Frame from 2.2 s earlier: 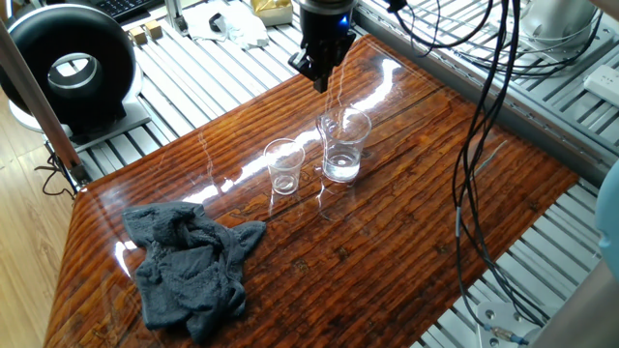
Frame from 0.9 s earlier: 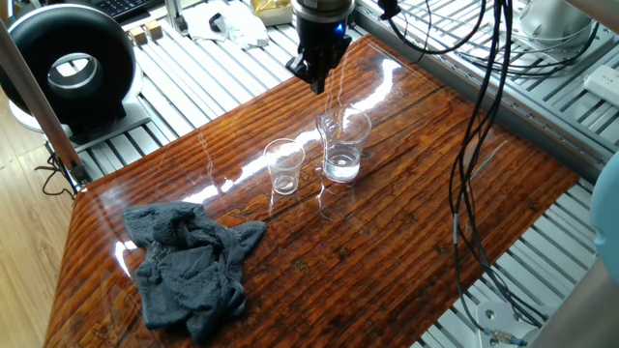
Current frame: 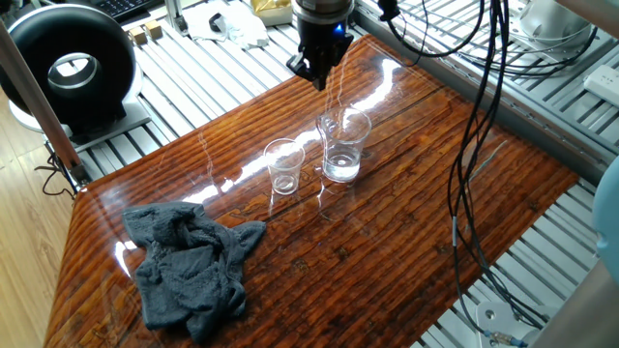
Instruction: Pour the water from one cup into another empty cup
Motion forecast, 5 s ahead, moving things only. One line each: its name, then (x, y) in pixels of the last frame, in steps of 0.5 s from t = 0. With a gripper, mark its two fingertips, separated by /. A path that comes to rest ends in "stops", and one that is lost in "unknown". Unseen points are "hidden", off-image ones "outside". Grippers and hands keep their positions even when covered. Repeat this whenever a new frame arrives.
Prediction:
gripper: (319, 88)/(320, 87) (310, 96)/(324, 88) (309, 94)/(322, 86) (307, 98)/(320, 91) (306, 111)/(322, 103) (314, 116)/(329, 108) (317, 120)/(332, 112) (319, 124)/(332, 117) (319, 127)/(332, 120) stops

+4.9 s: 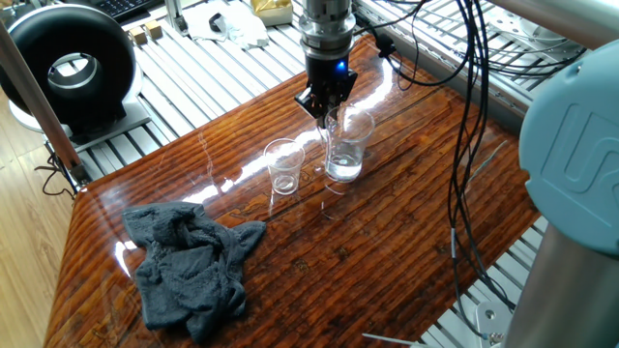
clear glass pitcher with handle: (346, 144) (348, 140) (344, 128) (337, 112) (327, 100) (311, 96) (293, 101) (282, 103) (269, 104) (268, 104) (281, 108)
gripper: (323, 126)/(331, 122) (329, 122)/(329, 122) (328, 111)/(328, 111) (317, 91)/(318, 91) (298, 81)/(298, 80) (285, 78)/(285, 78) (267, 84)/(267, 84) (250, 84)/(250, 84) (243, 83)/(243, 82) (243, 82)/(243, 82) (257, 89)/(258, 88)

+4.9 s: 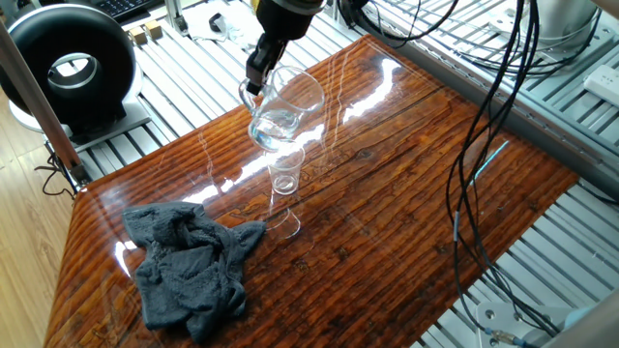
clear glass pitcher with handle: (282, 107) (278, 109) (263, 109) (245, 109) (242, 111) (248, 112) (251, 112) (245, 113) (235, 115) (233, 117) (232, 119)
gripper: (256, 88)/(256, 88) (253, 90)/(254, 90) (235, 88)/(236, 87) (219, 89)/(219, 89) (218, 90)/(218, 90) (224, 92)/(225, 92) (227, 92)/(227, 92) (218, 94)/(218, 94) (208, 95)/(208, 95) (205, 98)/(205, 98) (204, 100)/(204, 100)

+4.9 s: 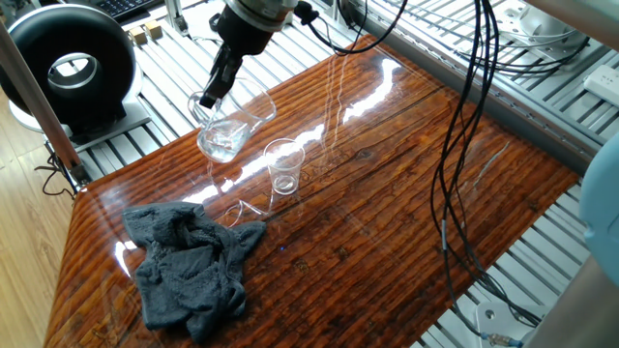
clear glass pitcher with handle: (231, 119) (234, 122) (228, 126) (223, 129) (222, 132) (229, 132) (233, 133) (236, 136) (239, 139) (243, 140) (248, 142)
gripper: (204, 99)/(204, 99) (204, 102)/(204, 102) (198, 105)/(198, 104) (192, 105)/(192, 105) (188, 110)/(188, 110) (196, 111)/(196, 110) (203, 111)/(203, 111) (206, 111)/(205, 111) (211, 113)/(211, 112) (216, 113)/(215, 112) (221, 113)/(221, 113)

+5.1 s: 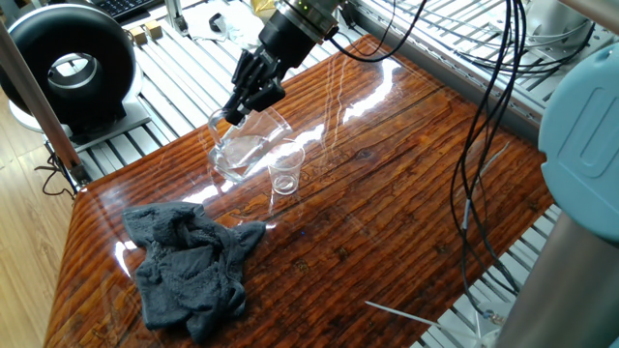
clear glass pitcher with handle: (249, 142) (250, 142) (248, 142) (242, 142) stops

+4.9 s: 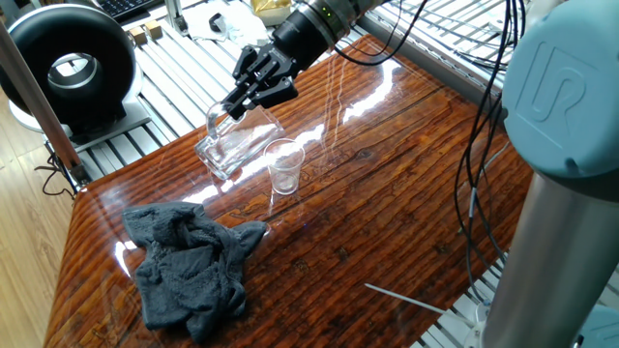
clear glass pitcher with handle: (239, 140) (239, 140) (245, 140) (248, 134) (245, 127) (236, 124) (226, 127) (223, 134) (231, 145) (235, 148) (237, 149)
gripper: (223, 103)/(222, 103) (224, 102)/(224, 102) (226, 105)/(226, 105) (222, 105)/(222, 105) (218, 106)/(218, 105) (210, 103)/(210, 103) (201, 107)/(201, 106) (194, 122)/(194, 121) (205, 138)/(205, 138) (212, 144)/(212, 144) (210, 146)/(210, 146)

